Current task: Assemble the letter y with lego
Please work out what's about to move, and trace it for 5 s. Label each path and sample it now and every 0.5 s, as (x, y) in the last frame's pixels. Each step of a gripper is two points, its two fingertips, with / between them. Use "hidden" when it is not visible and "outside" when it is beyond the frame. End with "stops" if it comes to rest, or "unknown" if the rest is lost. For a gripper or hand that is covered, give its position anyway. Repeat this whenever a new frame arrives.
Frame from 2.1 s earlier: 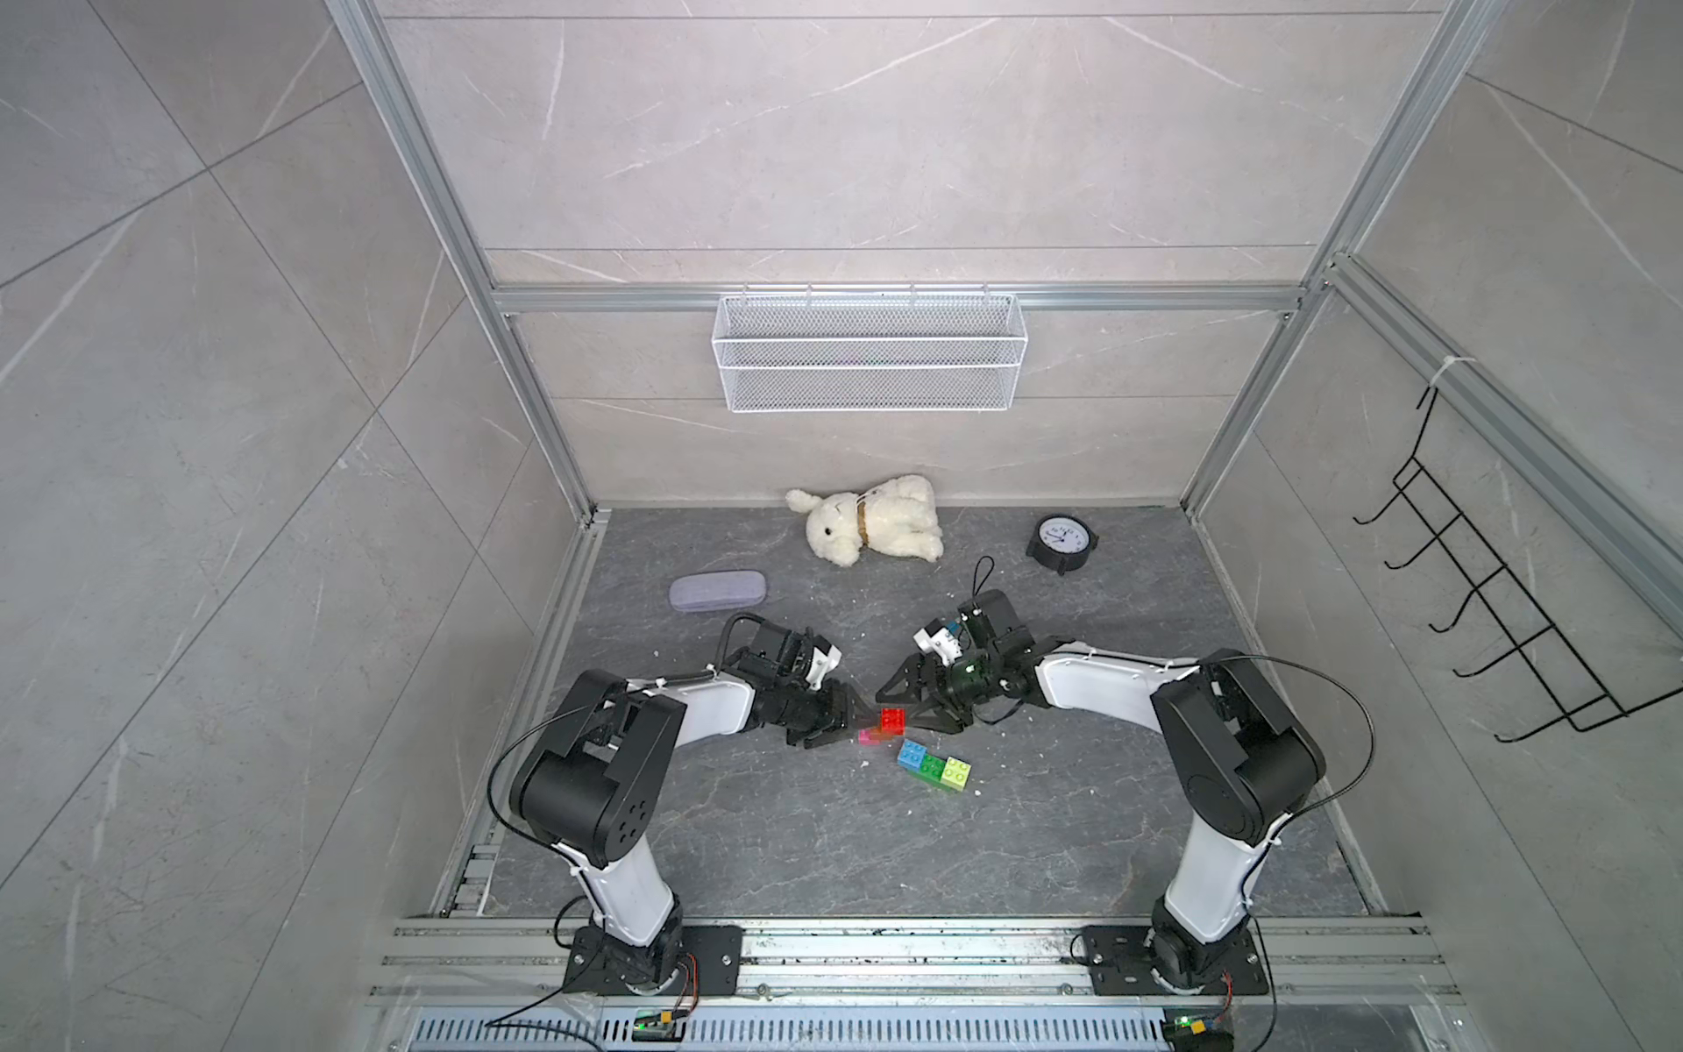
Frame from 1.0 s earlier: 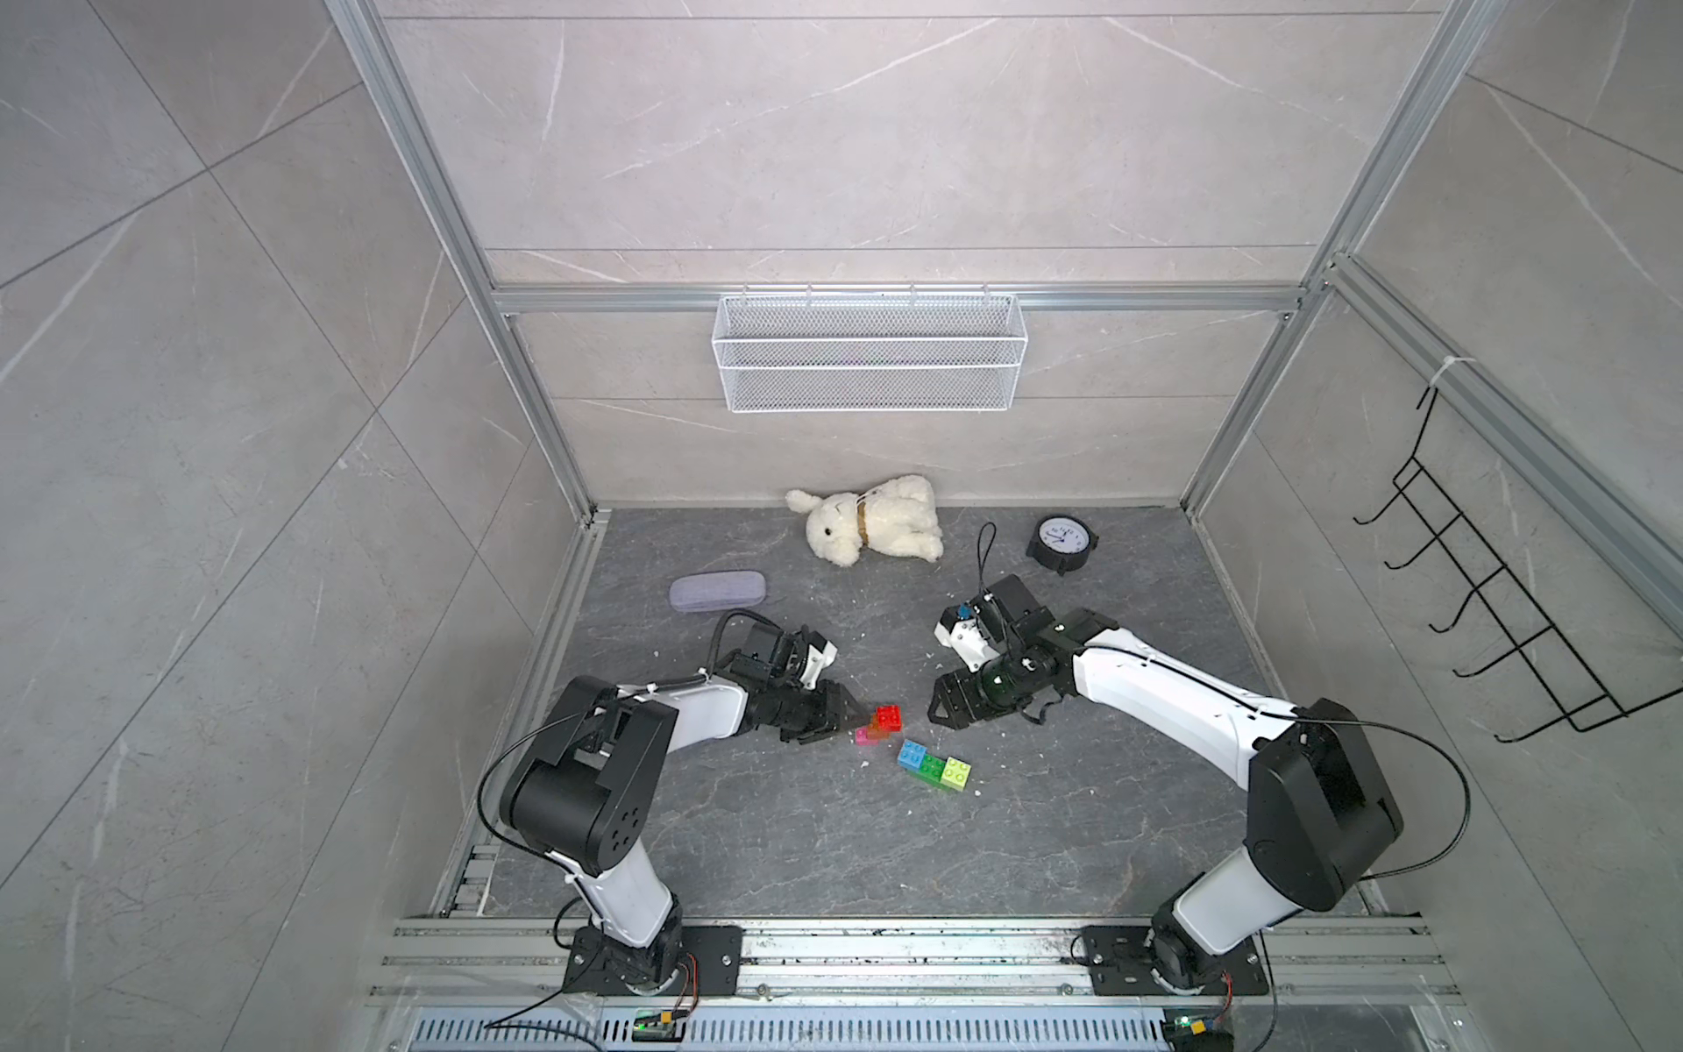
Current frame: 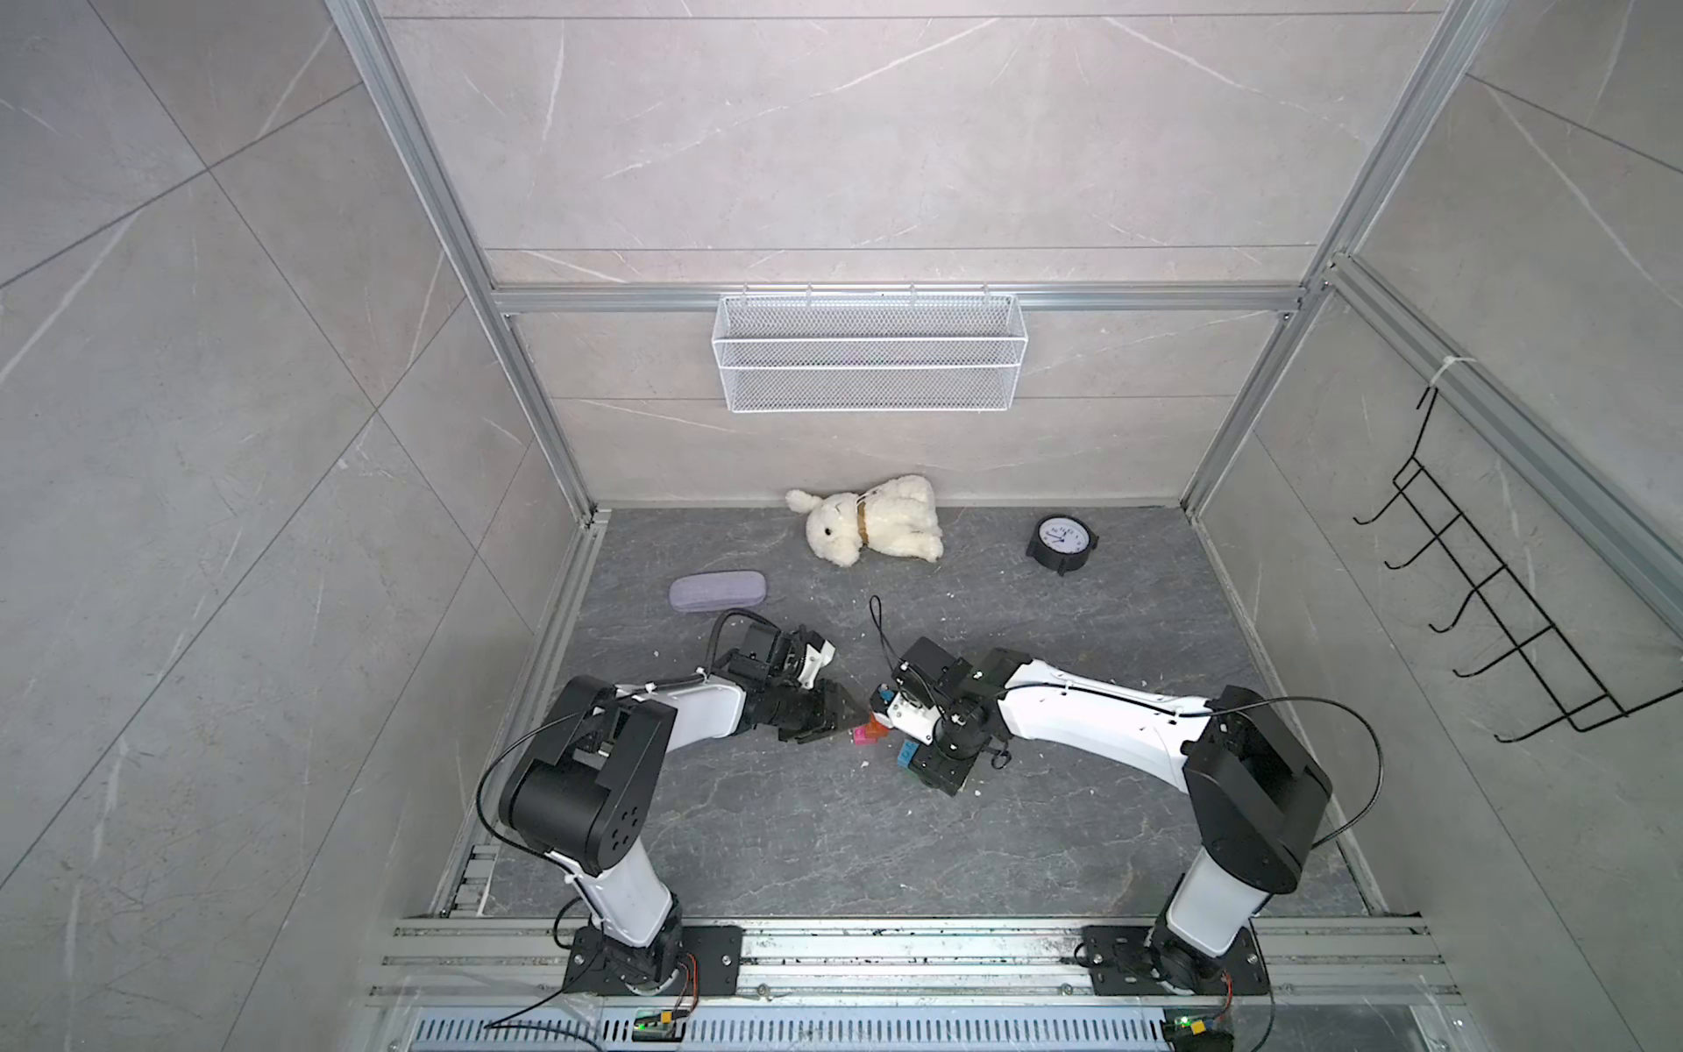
blue, green and lime lego piece: (934, 765) (934, 765) (934, 765) (934, 765) (934, 762) (915, 734) (897, 707) stops
robot's right gripper: (927, 783)/(946, 747) (922, 783)/(937, 752) (923, 779)/(934, 754) (925, 781)/(934, 760) (929, 771)/(937, 751) (911, 736)/(914, 713) (890, 713)/(889, 691) stops

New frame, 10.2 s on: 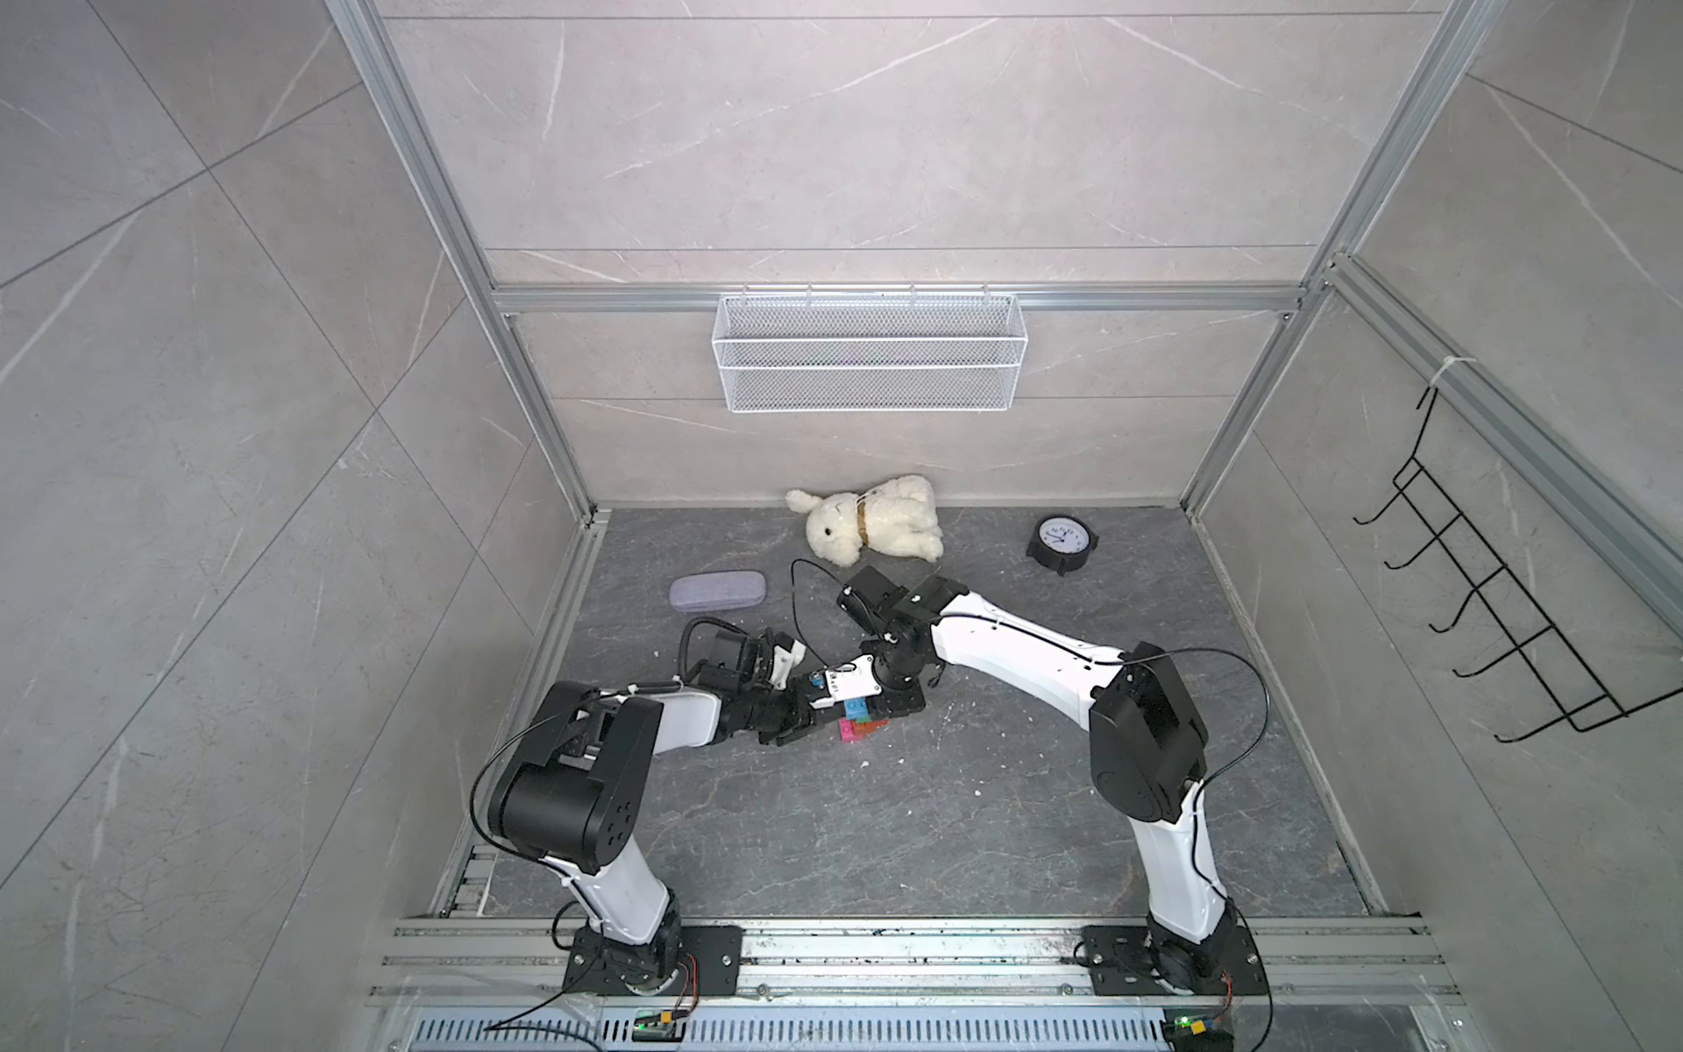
red, orange and pink lego piece: (863, 723) (857, 715) (848, 701) (839, 687) (831, 675) stops
blue, green and lime lego piece: (881, 705) (878, 697) (876, 687) (873, 676) (870, 667) stops
robot's left gripper: (825, 723)/(847, 711) (794, 695)/(816, 679) (750, 606)/(782, 610) (801, 639)/(819, 687) (820, 644)/(835, 700) (838, 649)/(850, 706) (843, 643)/(857, 698) (848, 641)/(863, 694) stops
robot's right gripper: (876, 716)/(871, 696) (874, 709)/(872, 689) (871, 708)/(877, 692) (862, 687)/(873, 681) (852, 669)/(864, 667) (851, 663)/(863, 663) (850, 661)/(861, 661) (850, 662)/(862, 662) (849, 662)/(860, 662) (850, 658)/(864, 660) (867, 640)/(891, 642)

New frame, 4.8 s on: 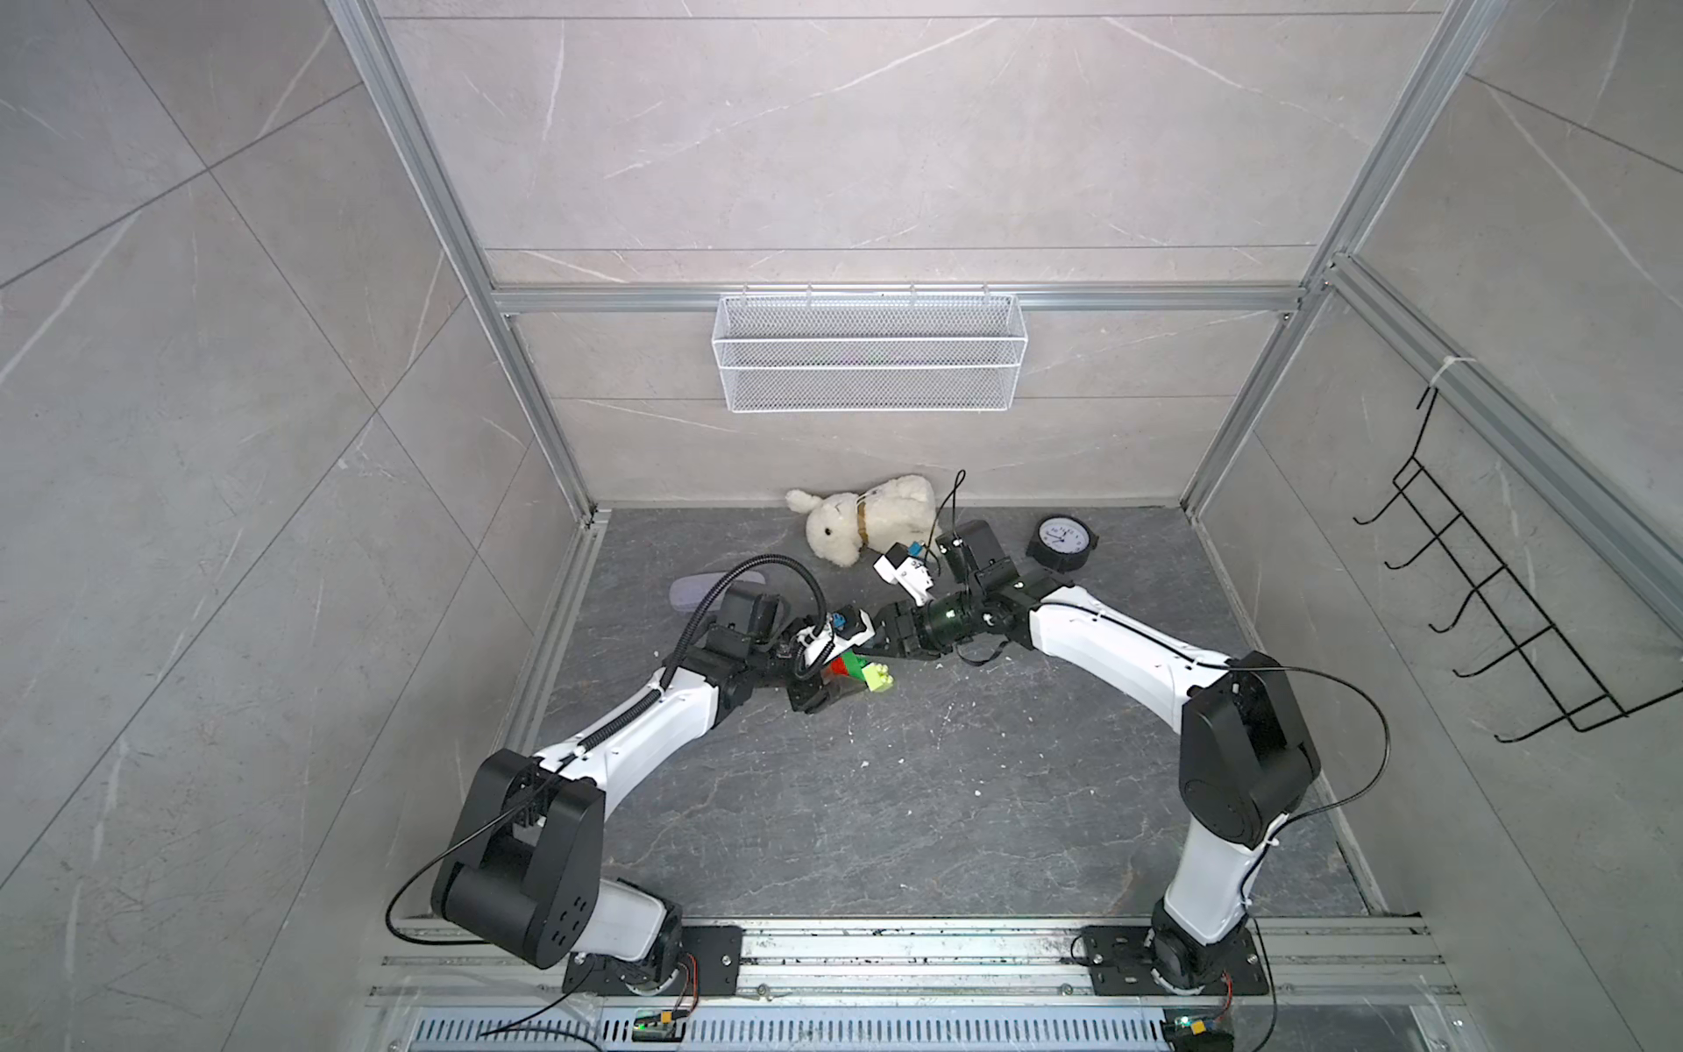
robot's left gripper: (851, 644)/(865, 684) (832, 645)/(860, 669) (821, 645)/(859, 650) (820, 650)/(860, 648) (822, 665)/(861, 659) (825, 666)/(863, 658) (825, 670)/(863, 662) (815, 656)/(874, 648) (663, 623)/(727, 613) (650, 694)/(711, 688) (641, 671)/(703, 663)
robot's right gripper: (854, 649)/(874, 651) (898, 605)/(926, 607) (920, 617)/(951, 622) (930, 630)/(961, 636) (933, 632)/(963, 639) (933, 634)/(963, 641) (933, 634)/(964, 641) (942, 631)/(977, 637) (1003, 629)/(1067, 622) (1028, 621)/(1092, 615) (997, 612)/(1056, 596)

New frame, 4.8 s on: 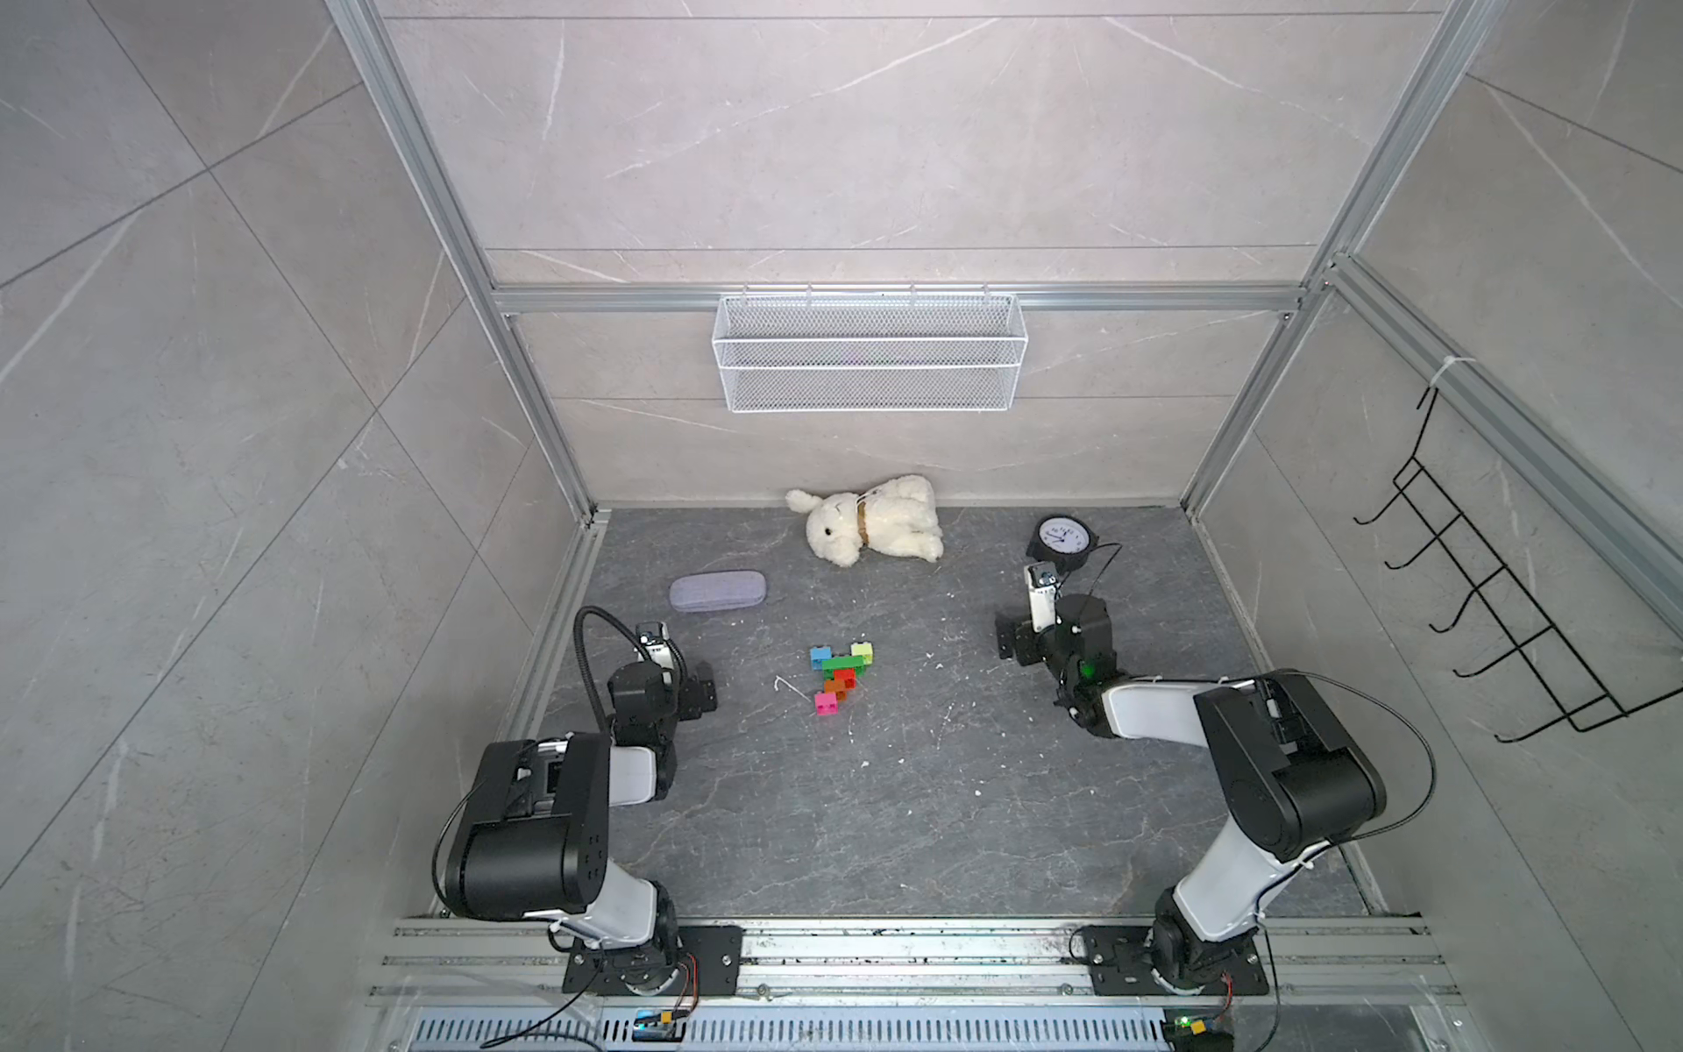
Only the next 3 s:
robot's right gripper: (998, 615)/(1056, 601) (1027, 595)/(1093, 581) (1047, 650)/(1109, 642) stops

